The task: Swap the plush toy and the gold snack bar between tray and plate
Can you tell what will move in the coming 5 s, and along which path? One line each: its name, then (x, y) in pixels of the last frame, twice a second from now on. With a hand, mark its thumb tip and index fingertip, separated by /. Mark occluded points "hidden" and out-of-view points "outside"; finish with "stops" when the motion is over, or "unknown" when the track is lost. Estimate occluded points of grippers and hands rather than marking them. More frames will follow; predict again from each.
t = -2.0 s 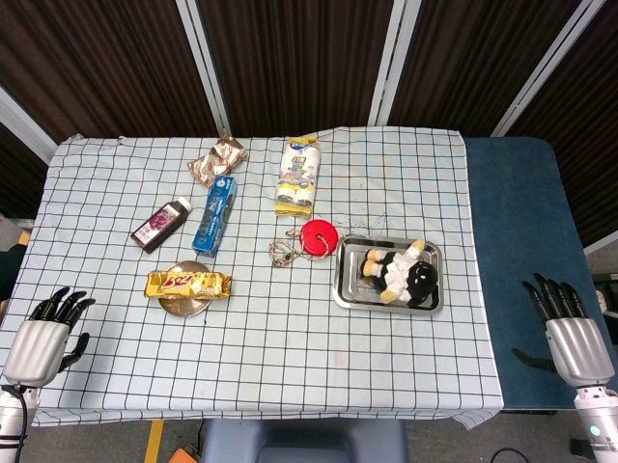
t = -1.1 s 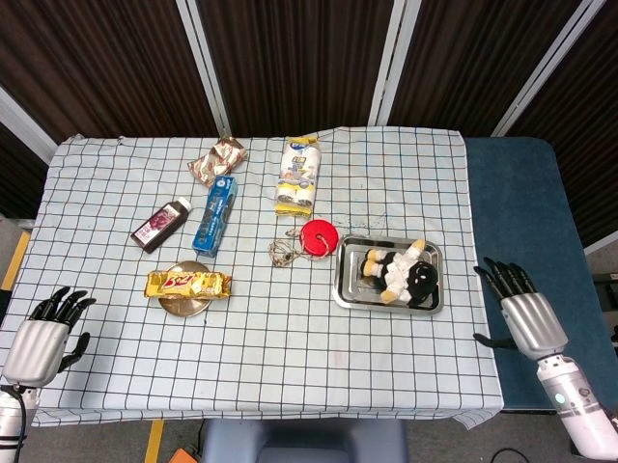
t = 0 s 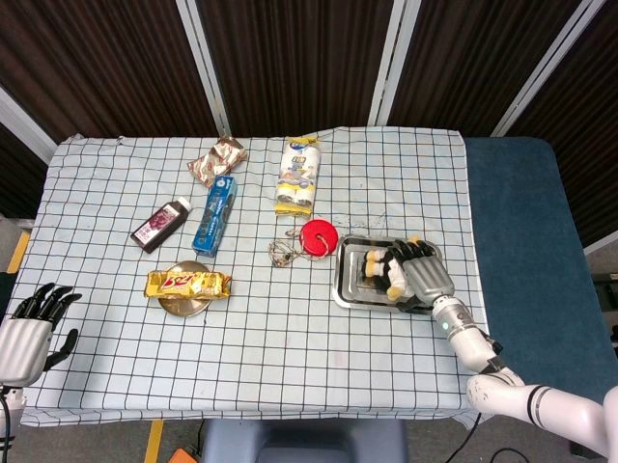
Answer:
black and white plush toy: (401, 272) (399, 275) (357, 286) (314, 291) (288, 294) stops
left robot hand: (75, 329)/(81, 295) (75, 329)/(81, 294) (77, 330)/(83, 296) (76, 330)/(82, 296) (74, 329)/(79, 295) (77, 331)/(84, 297) (95, 329)/(104, 292) (133, 323)/(146, 281) (166, 313)/(181, 270) (183, 303)/(197, 263) (185, 302)/(196, 265)
right robot hand: (398, 307)/(389, 249) (397, 303)/(390, 257) (364, 309)/(349, 267) (324, 312)/(303, 272) (296, 316)/(272, 268) (316, 313)/(294, 254) (416, 315)/(407, 248) (488, 334)/(493, 265) (498, 349)/(506, 280) (497, 353)/(503, 283) (496, 353)/(502, 284)

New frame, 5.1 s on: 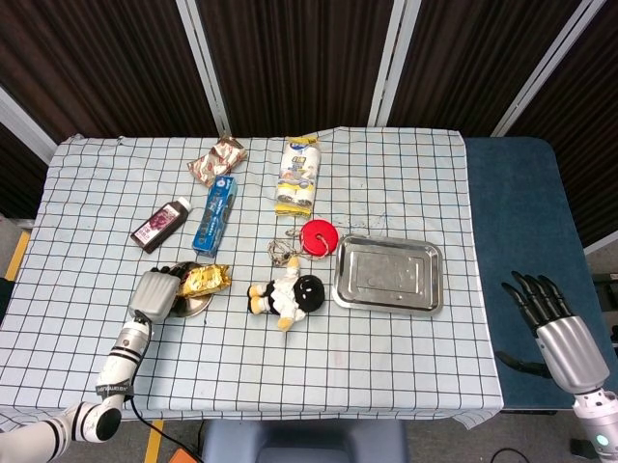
gold snack bar: (189, 284) (194, 290) (217, 323) (253, 349) (270, 349) stops
left robot hand: (184, 302)/(195, 266) (186, 309)/(196, 275) (207, 339)/(219, 307) (240, 364)/(256, 333) (256, 363)/(273, 331) (252, 354)/(274, 316) (248, 331)/(266, 290) (268, 318)/(289, 279) (284, 313)/(304, 277) (288, 310)/(306, 277) (280, 301)/(291, 273)
right robot hand: (495, 353)/(502, 284) (498, 350)/(506, 281) (504, 346)/(518, 276) (509, 346)/(528, 275) (510, 348)/(530, 276) (508, 346)/(529, 275) (506, 348)/(526, 277) (501, 354)/(517, 283) (497, 363)/(509, 292) stops

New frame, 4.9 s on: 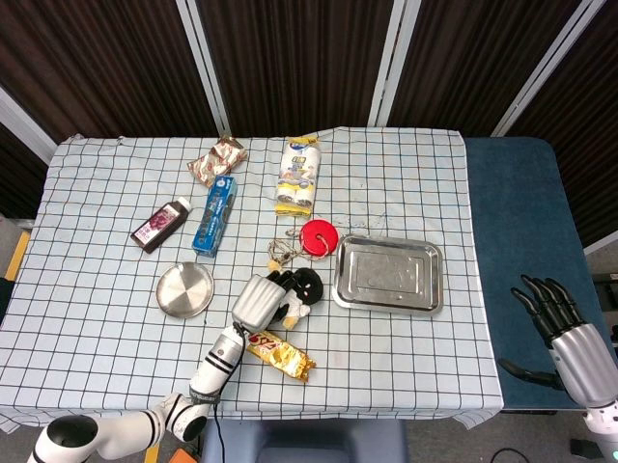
black and white plush toy: (286, 294) (254, 268) (192, 284) (202, 301) (205, 288) stops
left robot hand: (287, 306)/(297, 279) (252, 282)/(264, 251) (191, 296)/(196, 266) (201, 315)/(208, 283) (189, 292)/(203, 252) (137, 315)/(151, 272) (91, 331)/(100, 285) (84, 338)/(94, 293) (92, 341)/(103, 300) stops
right robot hand: (498, 361)/(512, 288) (497, 360)/(511, 288) (497, 359)/(510, 287) (498, 358)/(511, 287) (499, 357)/(513, 286) (475, 362)/(476, 291) (413, 362)/(397, 292) (326, 357)/(305, 291) (283, 369)/(258, 309) (275, 369)/(261, 323) (278, 358)/(269, 320)

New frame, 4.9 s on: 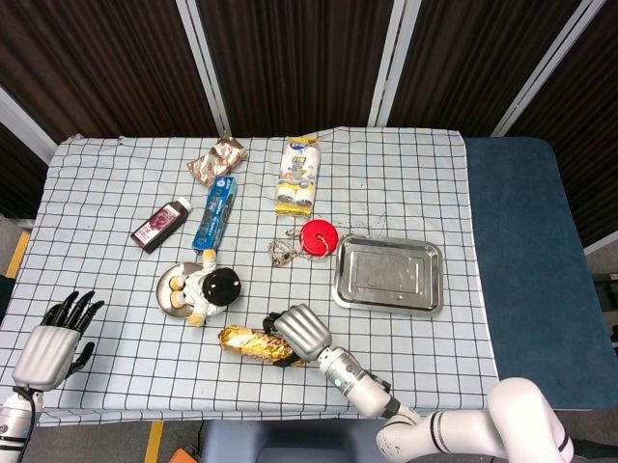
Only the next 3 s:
gold snack bar: (263, 346) (279, 318) (382, 258) (395, 271) (400, 277) stops
right robot hand: (274, 363)/(265, 325) (292, 338)/(285, 300) (391, 283)/(393, 243) (408, 287)/(406, 240) (432, 295)/(430, 236) (484, 312)/(492, 245) (534, 328)/(555, 261)

